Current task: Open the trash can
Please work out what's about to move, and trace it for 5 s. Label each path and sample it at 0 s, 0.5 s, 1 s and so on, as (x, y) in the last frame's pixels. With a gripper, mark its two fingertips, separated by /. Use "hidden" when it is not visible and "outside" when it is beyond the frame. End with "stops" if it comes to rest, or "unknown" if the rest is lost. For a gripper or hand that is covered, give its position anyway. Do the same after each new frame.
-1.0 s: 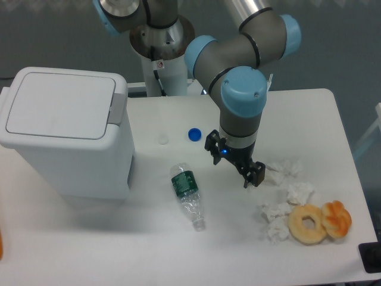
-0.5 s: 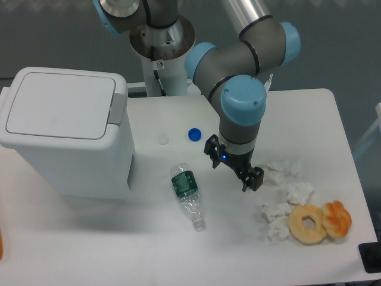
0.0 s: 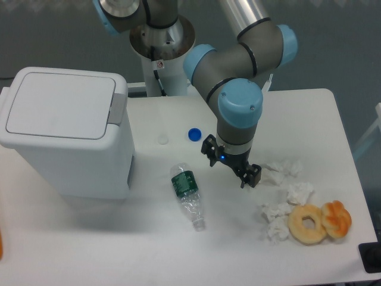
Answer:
gripper: (244, 183)/(217, 162) (221, 178)/(188, 163) (177, 145)/(170, 142) (162, 124)/(162, 124) (145, 115)/(145, 115) (136, 107)/(136, 107) (130, 106)/(130, 106) (124, 108)/(124, 108) (120, 108)/(120, 108) stops

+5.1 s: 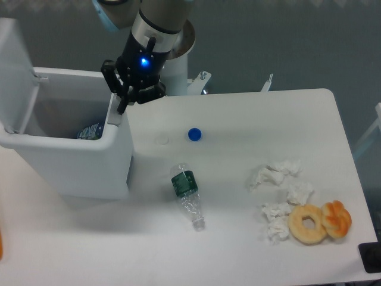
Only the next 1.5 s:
gripper: (121, 110)/(121, 110) (123, 110)/(117, 108) (139, 115)/(113, 103) (188, 124)/(150, 108)

